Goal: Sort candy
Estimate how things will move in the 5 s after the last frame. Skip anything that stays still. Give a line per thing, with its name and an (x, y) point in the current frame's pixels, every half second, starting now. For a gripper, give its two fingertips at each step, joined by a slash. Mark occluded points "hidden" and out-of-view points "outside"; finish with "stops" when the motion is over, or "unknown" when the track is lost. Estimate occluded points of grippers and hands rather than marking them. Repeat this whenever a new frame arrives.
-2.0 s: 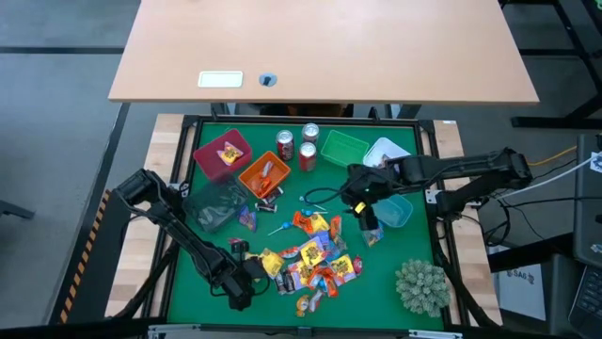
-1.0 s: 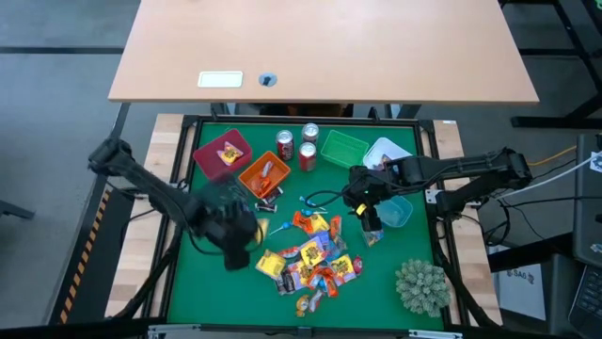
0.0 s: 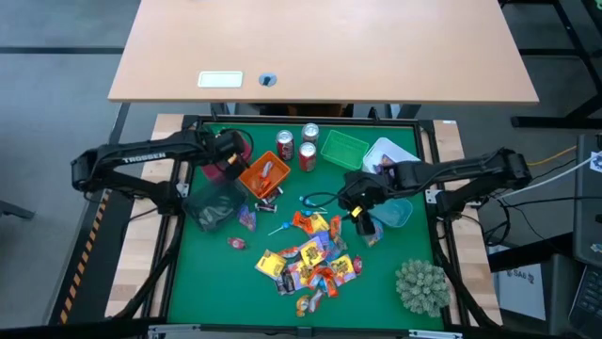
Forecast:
yellow candy packet: (318, 223) (318, 223) (318, 223) (318, 223) (318, 223) (318, 223) (313, 219) (285, 190) (266, 157) (249, 146) (241, 145)
robot's left gripper: (227, 151)/(227, 151) (225, 146)/(229, 151) (235, 145)/(240, 149) (237, 146)/(241, 151) (244, 153)/(248, 158) (259, 164)/(262, 170) (261, 187)/(263, 193) (257, 212)/(258, 218) (256, 218)/(258, 224) stops
robot's right gripper: (341, 219)/(338, 207) (329, 230)/(326, 218) (320, 229)/(318, 217) (316, 231)/(314, 220) (316, 227)/(315, 223) (318, 223)/(318, 223) (315, 213)/(315, 213) (289, 187)/(289, 187) (268, 152)/(268, 152) (248, 144)/(248, 143) (243, 145)/(243, 145)

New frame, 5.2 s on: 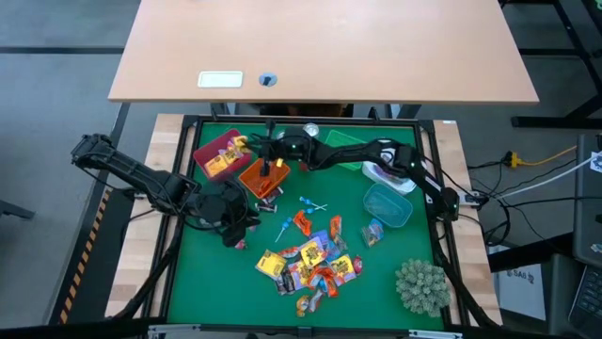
robot's left gripper: (259, 216)/(260, 222) (257, 194)/(261, 199) (226, 159)/(232, 161) (231, 151)/(237, 153) (229, 148)/(235, 150) (234, 147)/(239, 149) (236, 148)/(236, 148) (225, 144)/(225, 144) (216, 137)/(216, 137) (216, 139)/(221, 142) (240, 165)/(244, 171)
robot's right gripper: (242, 144)/(242, 144) (240, 144)/(240, 144) (241, 146)/(241, 145) (241, 146)/(241, 146) (240, 146)/(240, 146) (238, 151)/(238, 151) (238, 152)/(238, 151) (245, 154)/(246, 144) (276, 174)/(275, 164) (305, 200)/(302, 190) (328, 203)/(325, 193)

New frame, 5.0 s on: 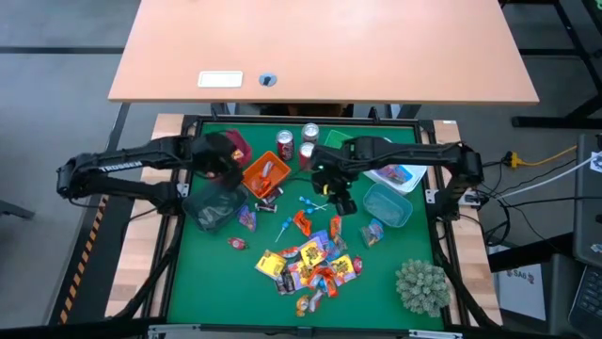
yellow candy packet: (270, 264) (270, 264) (270, 264) (270, 264) (271, 264) (271, 250) (269, 228) (268, 215) hidden (226, 163) (226, 162)
robot's left gripper: (240, 165)/(244, 171) (250, 201)/(251, 209) (283, 236)/(281, 244) (273, 263)/(270, 271) (272, 263)/(270, 269) (271, 266)/(271, 266) (274, 260)/(274, 260) (257, 184)/(257, 184) (230, 156)/(230, 156) (227, 152)/(230, 155) (236, 150)/(241, 154)
robot's right gripper: (328, 203)/(325, 193) (350, 203)/(348, 193) (355, 201)/(354, 191) (356, 203)/(355, 194) (356, 205)/(355, 195) (361, 209)/(359, 200) (365, 210)/(363, 201) (364, 210)/(363, 201) (373, 224)/(371, 214) (379, 242)/(376, 232) (376, 243)/(373, 234)

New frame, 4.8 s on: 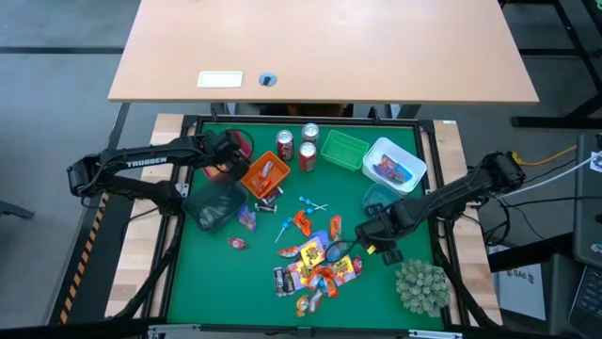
blue and purple candy packet: hidden hidden hidden hidden hidden (377, 185) (382, 170) stops
robot's left gripper: (233, 151)/(238, 156) (238, 149)/(242, 153) (253, 147)/(257, 151) (269, 161)/(272, 166) (277, 174)/(279, 181) (283, 184)/(284, 191) (293, 193)/(294, 200) (309, 205)/(309, 217) (309, 215)/(309, 226) (300, 220)/(298, 230) (297, 216)/(295, 225)
robot's right gripper: (376, 245)/(373, 236) (374, 244)/(371, 235) (374, 241)/(372, 237) (369, 246)/(369, 245) (369, 233)/(368, 232) (383, 190)/(383, 189) (396, 170)/(396, 169) (402, 161)/(403, 156) (398, 160)/(400, 150) (394, 165)/(396, 155) (385, 169)/(388, 159)

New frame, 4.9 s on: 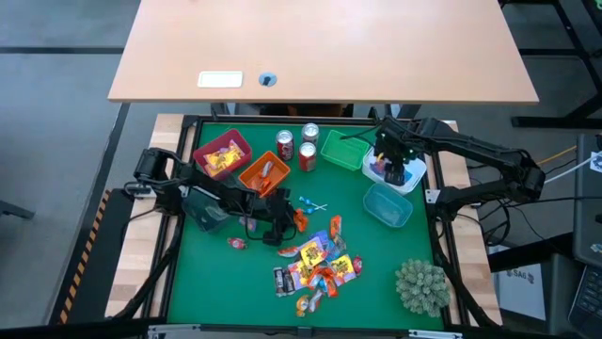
orange wrapped candy: (299, 220) (299, 220) (306, 218) (308, 189) (268, 170) (268, 170) (268, 171) (268, 172) (269, 176) stops
orange and silver wrapped candy: (336, 227) (336, 227) (336, 227) (336, 227) (336, 227) (336, 227) (336, 227) (336, 227) hidden hidden (296, 206)
robot's left gripper: (297, 216)/(295, 225) (296, 219)/(295, 222) (305, 219)/(305, 219) (306, 192)/(306, 192) (263, 168)/(263, 168) (260, 162)/(262, 167) (262, 165)/(265, 171) (263, 168)/(266, 175) (267, 193)/(269, 200) (266, 221)/(268, 228) (266, 237)/(267, 244)
robot's right gripper: (386, 170)/(388, 159) (383, 172)/(385, 162) (369, 176)/(370, 167) (362, 181)/(362, 171) (347, 208)/(343, 196) (344, 228)/(339, 217) (343, 228)/(337, 218) (342, 226)/(339, 221) (342, 223)/(342, 222) (328, 213)/(328, 213) (297, 198)/(297, 198)

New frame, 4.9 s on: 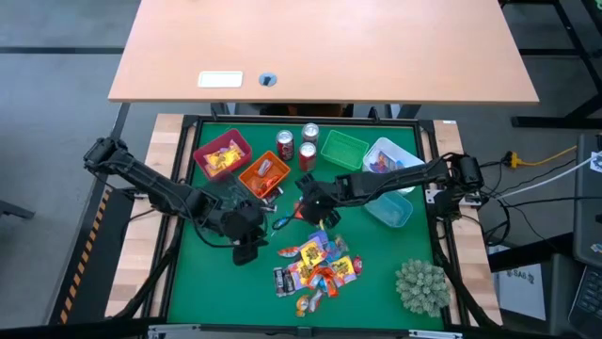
orange and silver wrapped candy: (298, 209) (279, 187) (264, 171) (262, 172) (263, 173) (265, 174) (268, 174) stops
robot's left gripper: (266, 236)/(267, 244) (266, 238)/(267, 245) (265, 239)/(266, 246) (258, 240)/(258, 248) (244, 238)/(246, 245) (242, 238)/(244, 246) (243, 240)/(244, 248) (244, 242)/(245, 249) (243, 243)/(243, 247) (245, 244)/(245, 244) (259, 230)/(259, 230)
robot's right gripper: (302, 201)/(302, 201) (278, 173)/(278, 173) (265, 162)/(265, 161) (266, 161)/(266, 161) (267, 164)/(266, 156) (267, 163)/(267, 154) (268, 169)/(267, 161) (277, 175)/(276, 166) (294, 177)/(292, 168) (321, 191)/(319, 182) (342, 195)/(340, 186)

